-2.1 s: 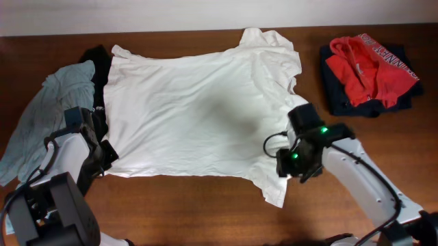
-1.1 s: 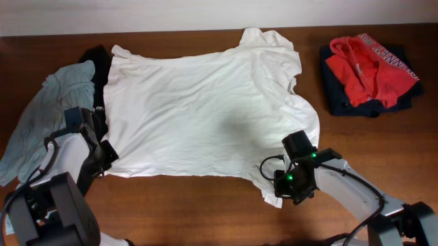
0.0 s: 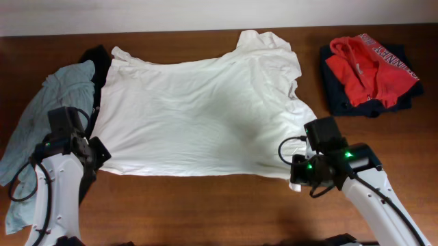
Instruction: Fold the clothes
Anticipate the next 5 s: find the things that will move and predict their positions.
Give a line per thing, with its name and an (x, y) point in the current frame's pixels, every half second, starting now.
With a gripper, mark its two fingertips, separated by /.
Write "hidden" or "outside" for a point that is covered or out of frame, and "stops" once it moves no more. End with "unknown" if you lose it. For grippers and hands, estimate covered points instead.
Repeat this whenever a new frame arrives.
white T-shirt: (208, 115) (208, 105) (209, 107) (210, 109) (210, 109) (209, 111) (208, 118) (208, 112) (211, 105) (214, 99) (214, 99)
robot's left gripper: (94, 164)/(94, 164) (89, 149)/(89, 149) (100, 134)/(100, 134) (101, 134)/(101, 134) (103, 137)/(103, 137) (110, 150)/(110, 150) (106, 161)/(106, 161) (102, 145)/(102, 145) (106, 130)/(106, 130) (110, 118)/(110, 118) (109, 109)/(109, 109)
robot's right gripper: (298, 174)/(298, 174) (296, 139)/(298, 139) (297, 136)/(297, 136) (282, 154)/(296, 155) (282, 155)/(283, 155) (290, 158)/(290, 158) (304, 169)/(305, 169) (300, 145)/(300, 145) (296, 129)/(296, 129) (304, 113)/(304, 113) (300, 107)/(300, 107)

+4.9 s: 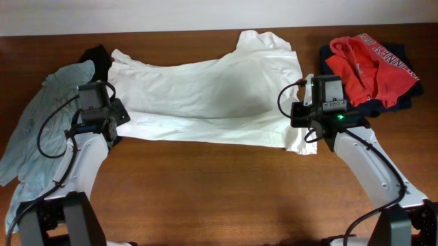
robot's left gripper: (110, 112)/(110, 112) (109, 105)/(109, 105) (93, 111)/(123, 98) (81, 73)/(116, 64) (94, 45)/(128, 40) (103, 55)/(133, 52) (109, 64)/(135, 62) (98, 48)/(127, 45) (106, 52)/(131, 49) (116, 56)/(140, 53) (128, 52)/(130, 52)
robot's right gripper: (300, 110)/(300, 110) (298, 104)/(298, 104) (289, 102)/(318, 104) (297, 68)/(332, 68) (292, 55)/(326, 53) (290, 63)/(324, 61) (289, 68)/(322, 66) (269, 73)/(302, 68) (263, 77)/(295, 70) stops

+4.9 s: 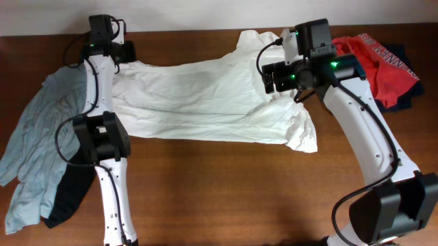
robot's left gripper: (124, 53)/(134, 52) (128, 56)/(128, 56) (118, 45)/(118, 45) (120, 59)/(120, 59) (124, 58)/(124, 58) (131, 57)/(131, 57) (131, 56)/(131, 56) (131, 55)/(131, 55) (131, 55)/(131, 55) (130, 52)/(130, 52) (118, 56)/(118, 56)
robot's right gripper: (263, 78)/(295, 71) (263, 74)/(294, 67) (261, 55)/(292, 47) (263, 42)/(290, 38) (273, 53)/(296, 54) (273, 29)/(295, 29) (267, 38)/(287, 38) (268, 43)/(284, 42) (277, 43)/(279, 43) (288, 26)/(289, 26) (308, 36)/(309, 36)

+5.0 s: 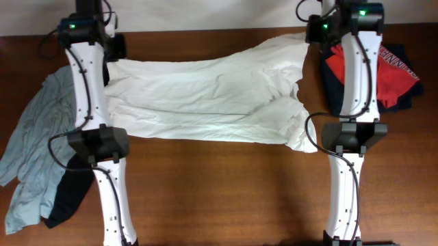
white T-shirt: (215, 98) (214, 105) stops
robot's left gripper: (118, 56)/(118, 56) (116, 65)/(116, 65) (119, 77)/(119, 77) (108, 83)/(121, 82) (112, 86)/(128, 83) (117, 80)/(118, 80) (91, 81)/(112, 77) (99, 92)/(118, 89) (104, 100)/(122, 97) (113, 100)/(121, 98) (115, 92)/(118, 91)
robot's right gripper: (308, 36)/(309, 36) (306, 58)/(306, 58) (303, 73)/(303, 73) (297, 88)/(310, 90) (305, 81)/(322, 84) (307, 76)/(325, 78) stops

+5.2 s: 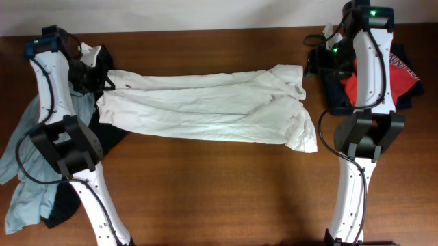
white T-shirt: (213, 107) (218, 107) (234, 108) (244, 109) (247, 109) stops
robot's left gripper: (115, 87)/(115, 87) (132, 84)/(132, 83) (170, 73)/(170, 73) (205, 77)/(205, 77) (222, 78)/(222, 78) (235, 88)/(235, 88) (229, 83)/(254, 96) (207, 78)/(229, 93) (211, 84)/(228, 100) (214, 97)/(223, 105) (220, 101)/(220, 101)

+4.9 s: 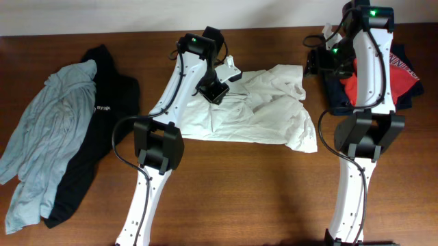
white T-shirt: (250, 109) (250, 109) (250, 109) (250, 109) (250, 109) (250, 109) (261, 106) (271, 102) (254, 103) (229, 109) (227, 111)
robot's left gripper: (219, 100)/(221, 102) (236, 117)/(236, 117) (244, 122)/(256, 139) (223, 73)/(243, 91) (189, 51)/(213, 65) (171, 47)/(197, 60) (116, 46)/(146, 53) stops
robot's right gripper: (304, 76)/(325, 78) (304, 76)/(325, 78) (303, 76)/(325, 78) (299, 84)/(321, 87) (290, 99)/(308, 103) (292, 110)/(294, 111) (308, 103)/(309, 103) (307, 87)/(307, 87) (256, 84)/(256, 84) (215, 95)/(215, 95) (209, 100)/(209, 99)

